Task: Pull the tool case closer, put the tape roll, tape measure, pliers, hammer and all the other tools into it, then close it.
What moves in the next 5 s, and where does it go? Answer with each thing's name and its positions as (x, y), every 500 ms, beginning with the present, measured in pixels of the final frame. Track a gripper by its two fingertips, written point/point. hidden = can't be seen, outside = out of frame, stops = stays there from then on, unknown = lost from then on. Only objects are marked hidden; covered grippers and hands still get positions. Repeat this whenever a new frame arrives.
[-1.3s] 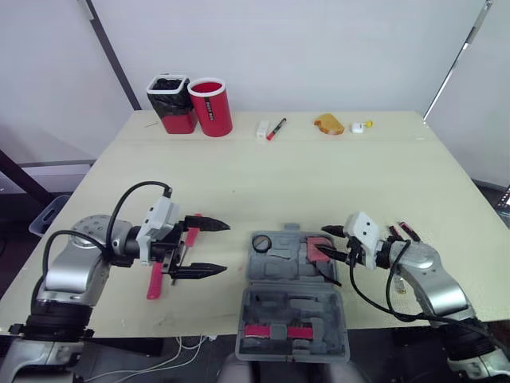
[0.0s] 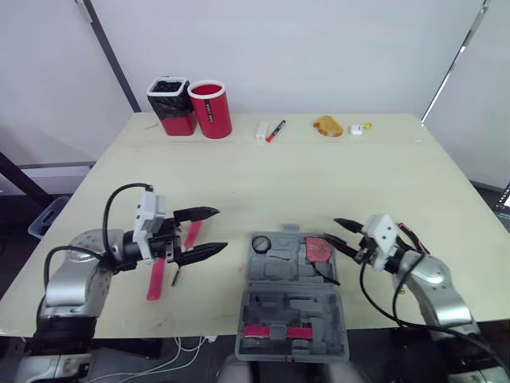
pink and black pliers: (418, 252) (418, 252) (418, 252) (418, 252) (418, 252) (418, 252) (417, 252) (416, 252) (389, 237) (319, 244) (294, 262)
left gripper: (220, 211)/(229, 244) (188, 220)/(202, 248) (156, 229)/(175, 251) (124, 239)/(148, 255) (179, 232)/(190, 260) (235, 225)/(232, 265) (249, 223)/(241, 267) (249, 225)/(241, 269) (241, 222)/(236, 262) (226, 224)/(223, 261) (216, 237)/(212, 275)
right gripper: (333, 219)/(321, 235) (386, 241)/(366, 254) (440, 263)/(411, 273) (493, 285)/(457, 293) (470, 272)/(438, 280) (448, 259)/(420, 268) (437, 257)/(415, 266) (428, 259)/(420, 266) (404, 240)/(399, 248) (335, 243)/(333, 250) (308, 259)/(308, 266)

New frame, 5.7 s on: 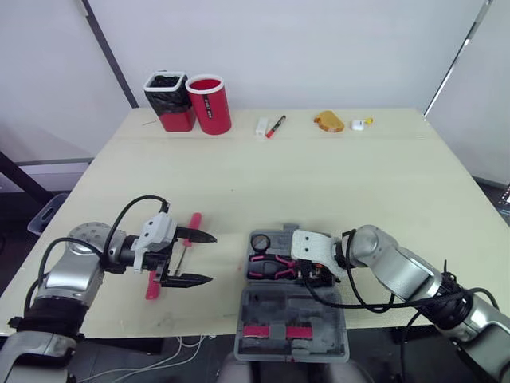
left gripper: (218, 240)/(214, 278) (218, 240)/(214, 278) (218, 240)/(214, 278) (215, 237)/(214, 274) (211, 233)/(214, 267) (181, 244)/(193, 271) (115, 279)/(139, 293) (127, 269)/(147, 287) (172, 276)/(184, 289) (221, 290)/(223, 295) (236, 291)/(236, 294)
right gripper: (297, 265)/(296, 271) (292, 260)/(291, 266) (286, 256)/(286, 260) (289, 246)/(290, 250) (299, 233)/(299, 236) (304, 225)/(305, 228) outside (483, 299)/(449, 313) (428, 293)/(408, 302) (360, 285)/(357, 288) (341, 286)/(341, 288)

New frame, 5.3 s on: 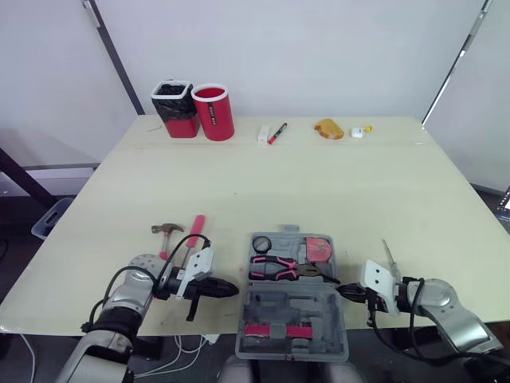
pink and black pliers: (282, 271) (282, 271) (282, 271) (283, 261) (284, 252) (280, 246) (281, 243) (282, 240) (281, 240) stops
grey tool case: (292, 295) (292, 295) (293, 295) (293, 286) (293, 276) (289, 269) (290, 265) (291, 262) stops
left gripper: (239, 290)/(239, 292) (249, 287)/(248, 290) (253, 284)/(252, 287) (254, 276)/(253, 279) (255, 267)/(253, 271) (252, 259)/(250, 262) (253, 256)/(251, 259) stops
right gripper: (336, 287)/(336, 290) (331, 286)/(331, 288) (331, 286)/(331, 288) (329, 275)/(329, 277) (328, 264)/(328, 266) (324, 259)/(324, 262) (325, 255)/(325, 258) (325, 252)/(325, 255) (323, 252)/(323, 254) (322, 251)/(322, 253) (320, 249)/(320, 251)

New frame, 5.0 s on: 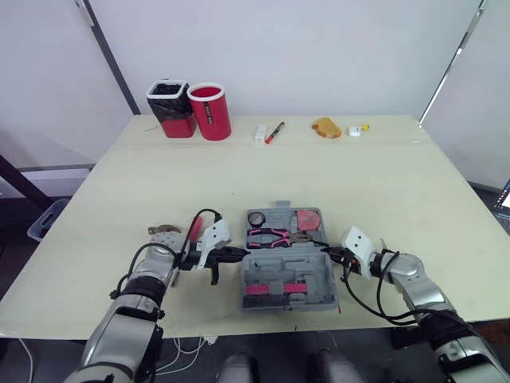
left gripper: (251, 252)/(249, 255) (250, 252)/(249, 255) (250, 254)/(249, 256) (250, 254)/(249, 256) (249, 253)/(248, 256) (214, 260)/(219, 264) (155, 271)/(172, 279) (115, 275)/(139, 288) (146, 253)/(167, 272) (196, 235)/(209, 264) (239, 228)/(239, 269)
right gripper: (320, 249)/(320, 251) (320, 249)/(320, 251) (320, 249)/(320, 251) (320, 250)/(320, 252) (327, 247)/(327, 249) (367, 260)/(359, 264) (428, 285)/(406, 293) (474, 302)/(441, 313) (462, 284)/(429, 296) (430, 261)/(399, 271) (403, 257)/(383, 261)

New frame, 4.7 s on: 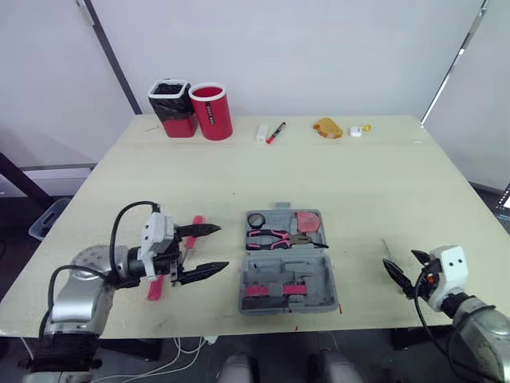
clear tester screwdriver: (394, 268) (393, 266) (361, 266) (371, 272) (372, 274) (372, 274) (372, 273) (371, 269) (370, 262) (371, 262) (375, 270)
left gripper: (222, 228)/(229, 263) (250, 228)/(245, 273) (250, 229)/(245, 274) (249, 228)/(244, 272) (250, 227)/(245, 272) (253, 229)/(246, 274) (251, 235)/(244, 282) (254, 234)/(247, 281) (256, 233)/(249, 281) (258, 232)/(250, 279) (260, 229)/(253, 275)
right gripper: (411, 251)/(382, 259) (397, 261)/(383, 263) (360, 262)/(355, 264) (383, 267)/(367, 268) (388, 257)/(366, 271) (375, 256)/(360, 269) (384, 282)/(358, 261) (373, 274)/(367, 274) (366, 261)/(363, 264) (362, 256)/(359, 260) (364, 262)/(357, 266)

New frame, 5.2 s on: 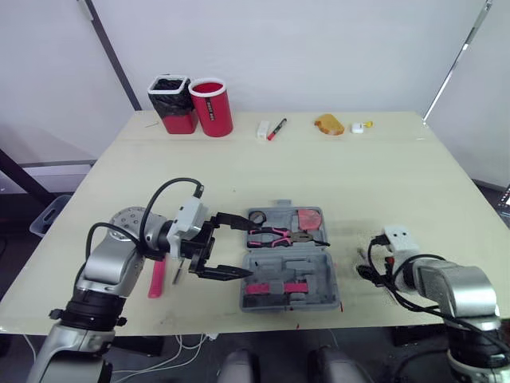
clear tester screwdriver: (377, 274) (376, 272) (375, 271) (375, 269) (329, 252) (295, 249) (284, 263) (279, 260) stops
left gripper: (261, 227)/(254, 274) (261, 228)/(254, 274) (261, 228)/(254, 274) (261, 228)/(254, 274) (239, 228)/(235, 269) (219, 230)/(217, 270) (211, 236)/(208, 276) (213, 236)/(211, 276) (214, 234)/(211, 274) stops
right gripper: (365, 265)/(356, 269) (368, 266)/(360, 269) (371, 267)/(365, 270) (374, 267)/(369, 271) (328, 250)/(325, 254) (292, 245)/(289, 250) (281, 260)/(280, 264) (276, 257)/(275, 262) (274, 253)/(274, 258) (272, 250)/(272, 254) (271, 247)/(271, 251)

